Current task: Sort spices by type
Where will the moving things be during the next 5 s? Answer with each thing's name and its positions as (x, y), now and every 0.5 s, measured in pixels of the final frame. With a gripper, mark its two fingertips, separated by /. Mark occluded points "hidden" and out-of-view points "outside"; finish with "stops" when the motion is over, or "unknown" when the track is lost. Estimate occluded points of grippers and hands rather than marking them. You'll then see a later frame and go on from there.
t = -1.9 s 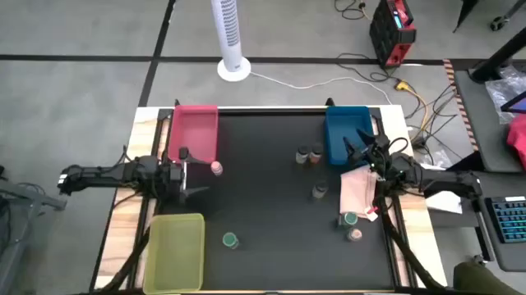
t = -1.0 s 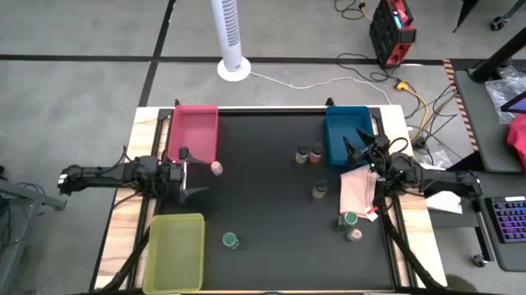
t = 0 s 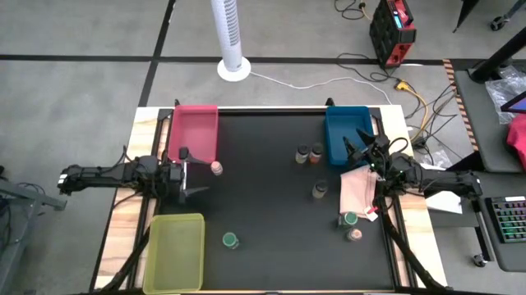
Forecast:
left gripper: (210, 163)/(209, 188) (210, 163)/(209, 188) (210, 163)/(209, 188) (210, 163)/(209, 188) (210, 163)/(209, 188) (209, 162)/(208, 186) (207, 157)/(205, 180) (205, 152)/(203, 174) (206, 147)/(205, 168) (224, 147)/(225, 170) (228, 151)/(231, 171)
right gripper: (344, 137)/(358, 129) (344, 137)/(358, 129) (344, 137)/(358, 129) (344, 137)/(358, 129) (344, 137)/(358, 129) (344, 137)/(357, 129) (344, 135)/(357, 126) (344, 134)/(357, 123) (341, 131)/(356, 119) (330, 138)/(343, 122) (330, 145)/(343, 128)

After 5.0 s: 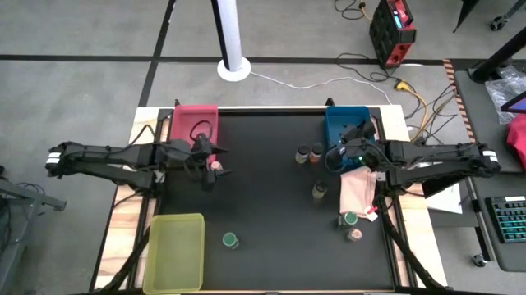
left gripper: (228, 151)/(231, 171) (225, 153)/(227, 174) (223, 157)/(225, 178) (223, 161)/(223, 181) (220, 161)/(220, 182) (219, 162)/(219, 182) (218, 163)/(218, 183) (217, 163)/(217, 183) (217, 164)/(218, 184) (216, 166)/(216, 186) (213, 168)/(214, 189)

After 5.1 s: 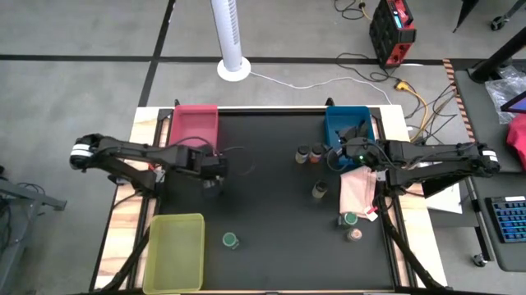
left gripper: (212, 168)/(213, 190) (213, 169)/(215, 193) (216, 169)/(218, 192) (219, 170)/(220, 191) (219, 175)/(220, 186) (219, 173)/(221, 185) (201, 131)/(206, 140) (195, 122)/(201, 130) stops

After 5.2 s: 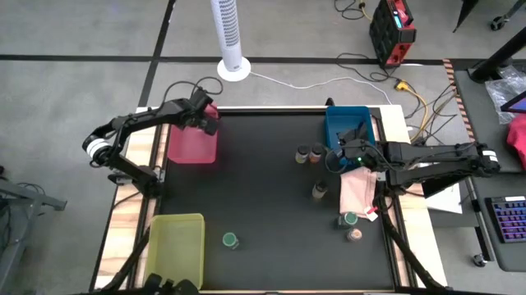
left gripper: (194, 120)/(200, 128) (195, 119)/(201, 127) (194, 118)/(201, 128) (194, 118)/(201, 128) (192, 116)/(202, 130) (201, 123)/(211, 142) (217, 145)/(223, 167) (221, 159)/(222, 182) stops
right gripper: (325, 147)/(337, 132) (325, 147)/(337, 132) (325, 147)/(337, 132) (325, 147)/(337, 132) (325, 147)/(337, 132) (324, 149)/(334, 133) (321, 157)/(326, 140) (318, 174)/(317, 154) (320, 190)/(315, 171) (323, 194)/(317, 176) (323, 195)/(318, 181)

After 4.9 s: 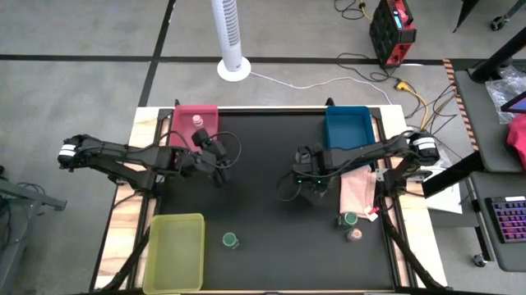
black-capped jar of tan spice: (320, 190) (318, 189) (311, 175) (309, 138) (334, 113) (346, 117) (343, 121) stops
right gripper: (323, 195)/(318, 180) (321, 193)/(317, 181) (313, 178)/(311, 167) (307, 138)/(313, 129) (329, 113)/(339, 106) (341, 115)/(351, 109) (338, 119)/(349, 114) (336, 121)/(349, 116) (335, 122)/(350, 116) (333, 121)/(352, 112) (331, 117)/(348, 106)

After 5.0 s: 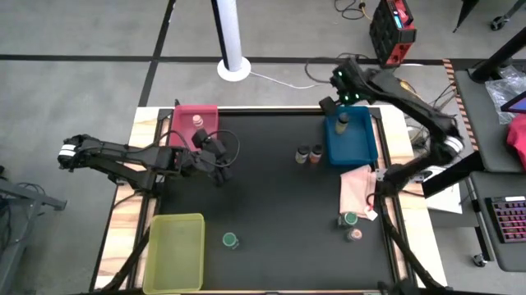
left gripper: (225, 157)/(226, 180) (226, 160)/(226, 183) (228, 169)/(225, 191) (229, 200)/(219, 220) (231, 225)/(217, 243) (233, 232)/(219, 250) (234, 234)/(220, 252) (235, 234)/(221, 253) (235, 235)/(221, 253) (233, 238)/(224, 252) (232, 239)/(224, 250)
right gripper: (331, 117)/(348, 106) (322, 157)/(327, 138) (313, 188)/(311, 166) (308, 199)/(304, 174) (306, 199)/(302, 175) (305, 202)/(302, 178) stops

